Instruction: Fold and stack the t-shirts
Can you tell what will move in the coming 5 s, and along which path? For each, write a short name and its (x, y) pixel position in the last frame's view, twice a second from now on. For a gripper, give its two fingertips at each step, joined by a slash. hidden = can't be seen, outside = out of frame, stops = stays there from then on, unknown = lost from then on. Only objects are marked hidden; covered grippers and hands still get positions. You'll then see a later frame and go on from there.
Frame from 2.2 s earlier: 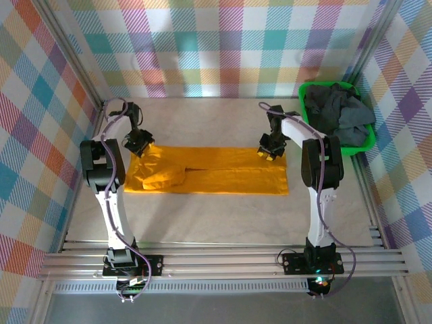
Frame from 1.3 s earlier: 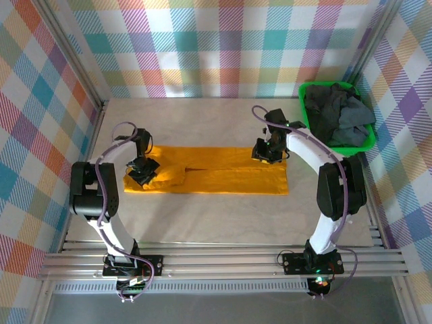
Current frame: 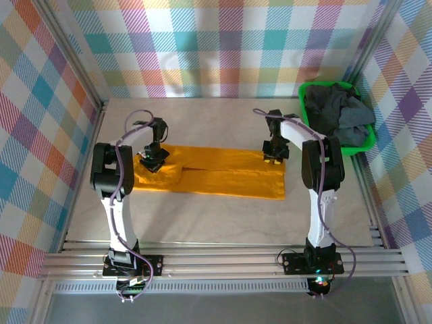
orange t-shirt: (205, 171) (218, 172) (220, 167) (219, 167) (219, 167) (219, 169) (219, 173) (219, 160) (219, 147) stops
robot's left gripper: (157, 171)/(157, 171) (187, 135)/(187, 135) (216, 119)/(219, 114) (179, 113)/(183, 106) (182, 231)/(191, 225) (194, 227)/(197, 225) (189, 233)/(189, 233) (197, 194)/(198, 193) (198, 146)/(198, 146) (182, 169)/(190, 159) (192, 189)/(199, 178)
robot's right gripper: (269, 162)/(274, 163) (261, 206)/(267, 207) (224, 210)/(232, 215) (253, 192)/(262, 199) (241, 221)/(250, 223) (240, 223)/(248, 225) (247, 233)/(248, 233) (238, 192)/(239, 193) (238, 147)/(238, 147) (243, 145)/(253, 152) (239, 181)/(248, 188)

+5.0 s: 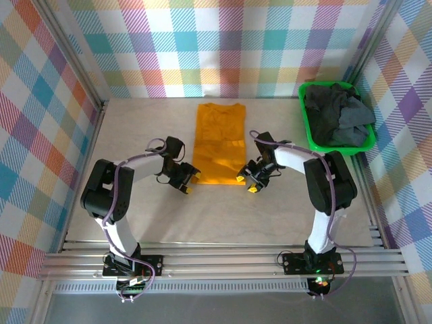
orange t-shirt: (219, 144) (221, 144) (224, 164) (227, 168) (230, 156) (230, 151) (230, 151) (227, 149) (199, 136) (139, 121) (136, 119)
robot's left gripper: (192, 189)/(199, 178) (197, 179)/(197, 179) (195, 202)/(195, 201) (196, 199)/(196, 199) (206, 141)/(207, 140) (204, 132)/(212, 121) (230, 177)/(239, 158) (248, 170)/(250, 162) (213, 149)/(213, 147) (153, 132)/(154, 129) (144, 130)/(158, 112)
robot's right gripper: (239, 181)/(248, 188) (239, 175)/(239, 175) (241, 198)/(241, 198) (246, 207)/(246, 207) (252, 160)/(252, 160) (254, 124)/(261, 133) (263, 157)/(270, 167) (269, 159)/(276, 169) (271, 160)/(278, 171) (268, 154)/(274, 164) (266, 133)/(276, 149)

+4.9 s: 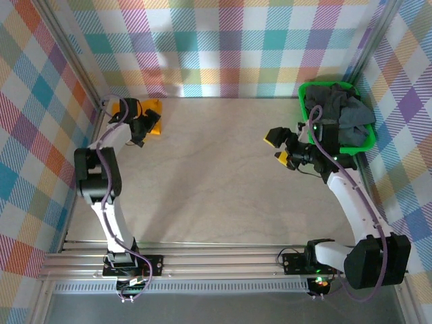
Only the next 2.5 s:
robot's left gripper: (146, 138)/(157, 120) (123, 150)/(141, 131) (109, 184)/(132, 171) (125, 172)/(147, 163) (117, 177)/(138, 165) (133, 164)/(155, 160)
robot's right gripper: (265, 138)/(275, 154) (272, 127)/(285, 143) (289, 141)/(310, 152) (286, 161)/(309, 163) (289, 162)/(311, 163) (289, 153)/(312, 155)

